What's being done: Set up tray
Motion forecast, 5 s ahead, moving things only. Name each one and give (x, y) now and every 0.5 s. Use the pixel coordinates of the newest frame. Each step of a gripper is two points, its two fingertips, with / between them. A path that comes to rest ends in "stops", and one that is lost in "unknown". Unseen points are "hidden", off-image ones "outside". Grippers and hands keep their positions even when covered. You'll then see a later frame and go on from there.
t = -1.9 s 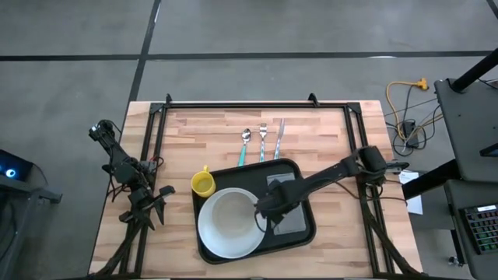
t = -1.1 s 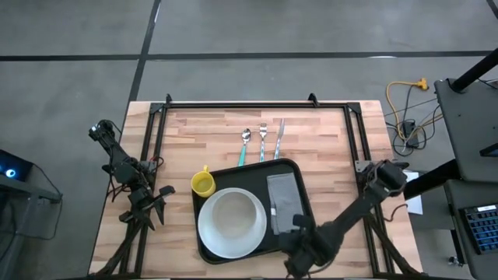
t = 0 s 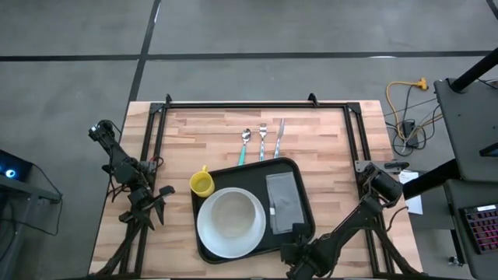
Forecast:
black tray: (253, 210) (251, 209) (251, 209) (259, 203) (262, 198) (260, 201) (259, 204) stops
white plate: (231, 222) (230, 222) (230, 222) (237, 212) (240, 203) (238, 207) (237, 211) stops
white bowl: (233, 213) (232, 212) (232, 212) (239, 203) (244, 194) (241, 199) (240, 203) stops
yellow mug: (202, 183) (202, 182) (202, 182) (217, 169) (229, 158) (223, 163) (219, 167) stops
gray napkin: (285, 203) (283, 203) (283, 203) (293, 204) stops
teal-handled spoon: (244, 148) (244, 146) (244, 146) (244, 141) (246, 136) stops
robot's right gripper: (291, 252)/(292, 248) (289, 252)/(288, 247) (289, 252)/(289, 244) (290, 249)/(290, 247) (289, 249)/(290, 247) (291, 249)/(291, 247) (292, 250)/(292, 248) (293, 255)/(293, 245) (288, 252)/(289, 240) (267, 197)/(275, 192) (255, 158)/(264, 157)

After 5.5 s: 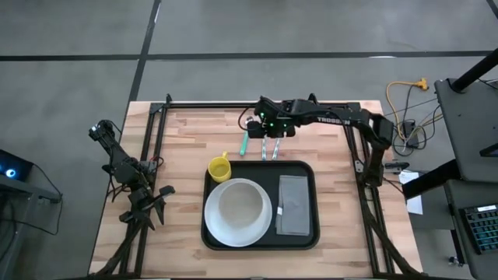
metal fork: (263, 138) (263, 138) (263, 138) (263, 138) (263, 138) (263, 138) (263, 138) (263, 138) (262, 138) (261, 138) (266, 149)
robot's right gripper: (256, 137)/(265, 137) (258, 134)/(266, 134) (259, 138)/(268, 139) (258, 134)/(268, 132) (256, 137)/(265, 134) (256, 143)/(265, 141) (258, 145)/(266, 143) (256, 145)/(265, 143) (259, 145)/(261, 145) (261, 143)/(261, 143) (263, 151)/(264, 151)

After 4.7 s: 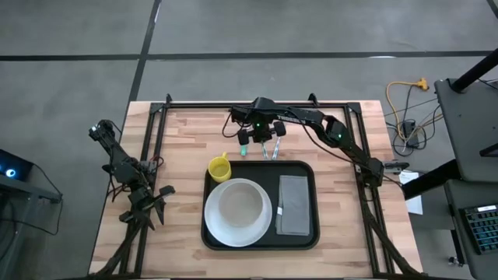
metal fork: (261, 138) (270, 155) (279, 175) (286, 198) (290, 204) stops
robot's right gripper: (261, 143)/(261, 143) (263, 158)/(263, 158) (279, 177)/(279, 177) (287, 206)/(287, 206) (290, 209)/(291, 209) (291, 212)/(292, 212) (289, 211)/(296, 211) (272, 202)/(279, 202) (256, 169)/(263, 170) (237, 152)/(242, 152) (239, 152)/(244, 153)

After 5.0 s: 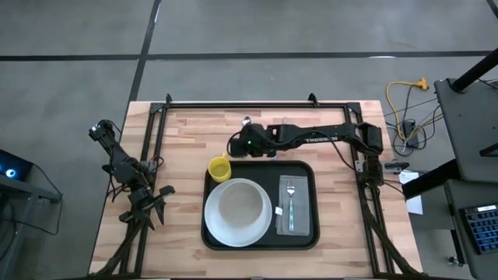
teal-handled spoon: (245, 136) (245, 136) (245, 136) (245, 136) (245, 136) (245, 136) (245, 136) (256, 140) (254, 141) (259, 163) (264, 184)
robot's right gripper: (239, 152)/(244, 153) (235, 151)/(241, 152) (239, 141)/(245, 141) (243, 138)/(248, 137) (242, 142)/(247, 141) (242, 145)/(247, 145) (242, 145)/(247, 145) (256, 148)/(258, 147) (253, 148)/(255, 148) (260, 169)/(262, 168) (263, 188)/(265, 187)

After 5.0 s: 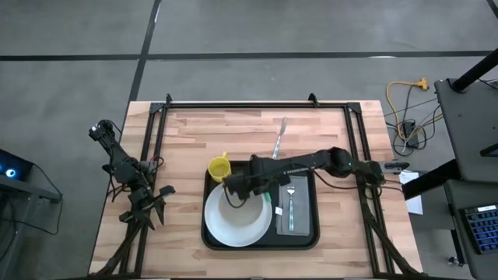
teal-handled spoon: (264, 184) (269, 201) (276, 207) (282, 205) stops
robot's right gripper: (263, 188)/(265, 187) (268, 206)/(270, 206) (276, 214)/(278, 214) (280, 212)/(282, 212) (281, 211)/(283, 211) (279, 212)/(282, 212) (279, 212)/(284, 212) (267, 212)/(271, 212) (257, 182)/(260, 183) (268, 151)/(272, 152) (274, 147)/(277, 148)

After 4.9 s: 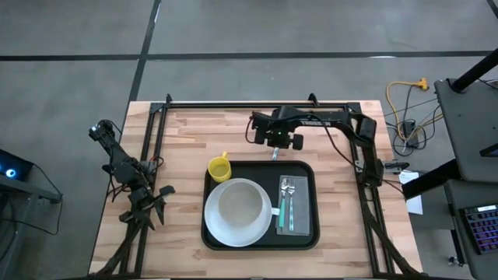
table knife: (279, 138) (279, 138) (278, 138) (278, 138) (278, 138) (281, 148) (285, 164) (290, 181) (298, 196) (302, 202) (302, 202)
robot's right gripper: (274, 148)/(277, 148) (273, 149)/(277, 150) (274, 150)/(276, 151) (273, 150)/(276, 151) (274, 150)/(275, 151) (273, 148)/(274, 148) (283, 169)/(284, 169) (290, 201)/(291, 201) (294, 217)/(294, 217) (300, 221)/(301, 222) (300, 220)/(301, 220)

